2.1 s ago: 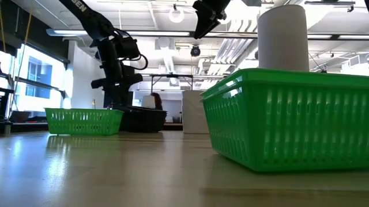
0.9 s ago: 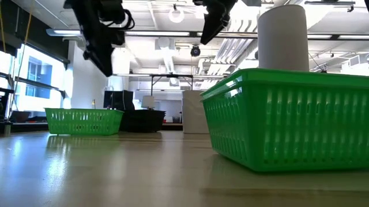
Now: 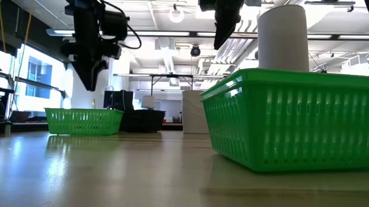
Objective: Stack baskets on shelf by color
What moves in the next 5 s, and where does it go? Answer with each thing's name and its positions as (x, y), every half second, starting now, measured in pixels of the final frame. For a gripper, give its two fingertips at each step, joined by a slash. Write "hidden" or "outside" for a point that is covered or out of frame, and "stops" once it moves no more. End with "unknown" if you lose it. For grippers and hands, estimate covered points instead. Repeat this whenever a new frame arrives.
green plastic basket: (84, 121) (84, 121) (85, 121) (86, 121) (87, 120) (93, 115) (102, 105) (109, 97) (119, 84) (129, 73) (142, 63)
robot's left gripper: (92, 91)/(89, 90) (90, 104)/(87, 104) (92, 111)/(89, 112) (89, 120)/(88, 121) (89, 120)/(89, 120) (97, 107)/(97, 107) (101, 96)/(101, 96) (105, 87)/(105, 87) (113, 75)/(113, 75) (121, 66)/(121, 66) (130, 59)/(130, 59)
robot's right gripper: (216, 47)/(216, 49) (216, 47)/(217, 50) (218, 48)/(219, 50) (219, 48)/(219, 50) (219, 46)/(220, 49) (219, 33)/(220, 38) (223, 17)/(226, 23) (222, 8)/(228, 15) (193, 16)/(201, 20) (168, 23)/(177, 25) (160, 30)/(172, 33)

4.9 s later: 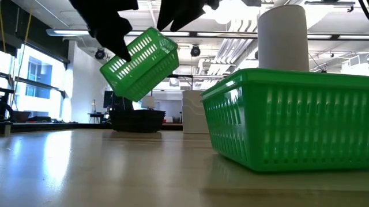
green plastic basket: (140, 64) (148, 58) (148, 56) (153, 53) (167, 59) (177, 58) (178, 55) (191, 38) (202, 26) (210, 17) (219, 8)
robot's left gripper: (129, 59)/(129, 59) (135, 53)/(135, 53) (137, 52)/(137, 52) (141, 50)/(143, 51) (142, 45)/(143, 46) (141, 47)/(142, 48) (140, 53)/(141, 54) (138, 50)/(139, 51) (135, 44)/(136, 44) (135, 44)/(136, 44) (134, 41)/(135, 41)
robot's right gripper: (161, 28)/(172, 30) (163, 41)/(174, 43) (171, 45)/(172, 45) (177, 48)/(177, 48) (192, 52)/(192, 52) (199, 48)/(199, 48) (198, 42)/(198, 42) (207, 28)/(207, 28) (231, 21)/(231, 21) outside outside

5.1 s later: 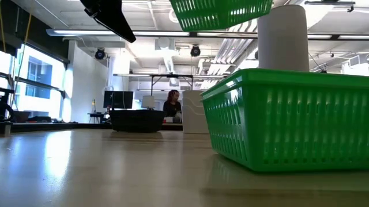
green plastic basket: (220, 6) (233, 19) (252, 25) (270, 21) (275, 19) (285, 22) (293, 31) (296, 58) (302, 91) (306, 107) (306, 110)
green plastic basket: (295, 120) (295, 120) (295, 120) (295, 120) (295, 120) (295, 120) (295, 120) (296, 120) (302, 120) (306, 120) (306, 120)
robot's left gripper: (134, 41)/(134, 40) (133, 41)/(134, 40) (135, 41)/(136, 41) (136, 45)/(138, 45) (136, 46)/(138, 46) (136, 46)/(138, 46) (137, 47)/(139, 47) (137, 49)/(139, 50) (137, 49)/(139, 50) (137, 49)/(139, 50) (138, 60)/(138, 61)
robot's right gripper: outside (241, 5)/(241, 5) (268, 18)/(268, 18) (287, 28)/(287, 28) (294, 40)/(294, 40) (311, 43)/(311, 43) (323, 49)/(323, 49) (330, 74)/(330, 74) (341, 88)/(341, 88) (334, 83)/(348, 87) (309, 60)/(320, 63)

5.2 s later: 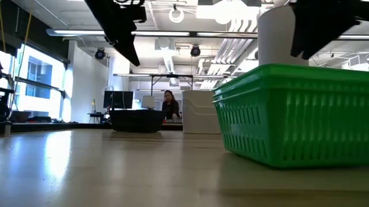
robot's left gripper: (137, 64)/(138, 65) (135, 70)/(137, 70) (134, 86)/(135, 87) (131, 101)/(133, 103) (132, 113)/(132, 115) (138, 116)/(139, 118) (139, 108)/(140, 110) (142, 92)/(143, 93) (138, 91)/(139, 91) (129, 89)/(128, 88) (119, 85)/(116, 83)
robot's right gripper: (295, 57)/(305, 59) (271, 46)/(278, 48) (264, 44)/(270, 45) (262, 53)/(267, 52) (262, 58)/(268, 57) (262, 58)/(267, 57) (258, 61)/(263, 60) (250, 57)/(252, 60) (260, 46)/(259, 51) (275, 45)/(268, 54) (284, 62)/(272, 69)

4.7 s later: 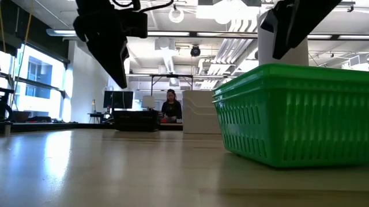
green plastic basket: (306, 112) (306, 112) (298, 112) (265, 115) (241, 117) (228, 118) (223, 118) stops
green plastic basket: (306, 120) (306, 120) (299, 120) (265, 121) (241, 122) (228, 122) (223, 122) stops
robot's left gripper: (125, 87)/(123, 86) (117, 84)/(114, 82) (117, 84)/(113, 82) (117, 84)/(113, 82) (120, 83)/(115, 83) (124, 84)/(121, 84) (131, 88)/(129, 89) (133, 90)/(131, 91) (133, 90)/(132, 91) (131, 91)/(129, 90) (138, 83)/(137, 81)
robot's right gripper: (286, 47)/(275, 57) (283, 82)/(271, 85) (267, 112)/(260, 110) (241, 113)/(241, 111) (225, 114)/(229, 112) (221, 114)/(226, 113) (220, 114)/(223, 112) (214, 114)/(216, 113) (210, 112)/(211, 111) (215, 98)/(216, 97) (212, 81)/(212, 81)

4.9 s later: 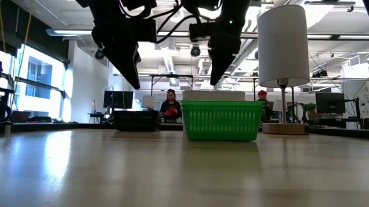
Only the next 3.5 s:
robot's left gripper: (138, 88)/(136, 87) (136, 43)/(134, 39) (120, 41)/(118, 35) (105, 46)/(101, 41) (94, 33)/(89, 27) (93, 51)/(88, 45) (94, 59)/(89, 54) (94, 57)/(88, 53)
robot's right gripper: (212, 86)/(212, 86) (209, 67)/(210, 67) (222, 45)/(223, 46) (246, 28)/(247, 34) (272, 21)/(269, 30) (282, 21)/(278, 31) (283, 21)/(278, 31) (283, 44)/(278, 52)

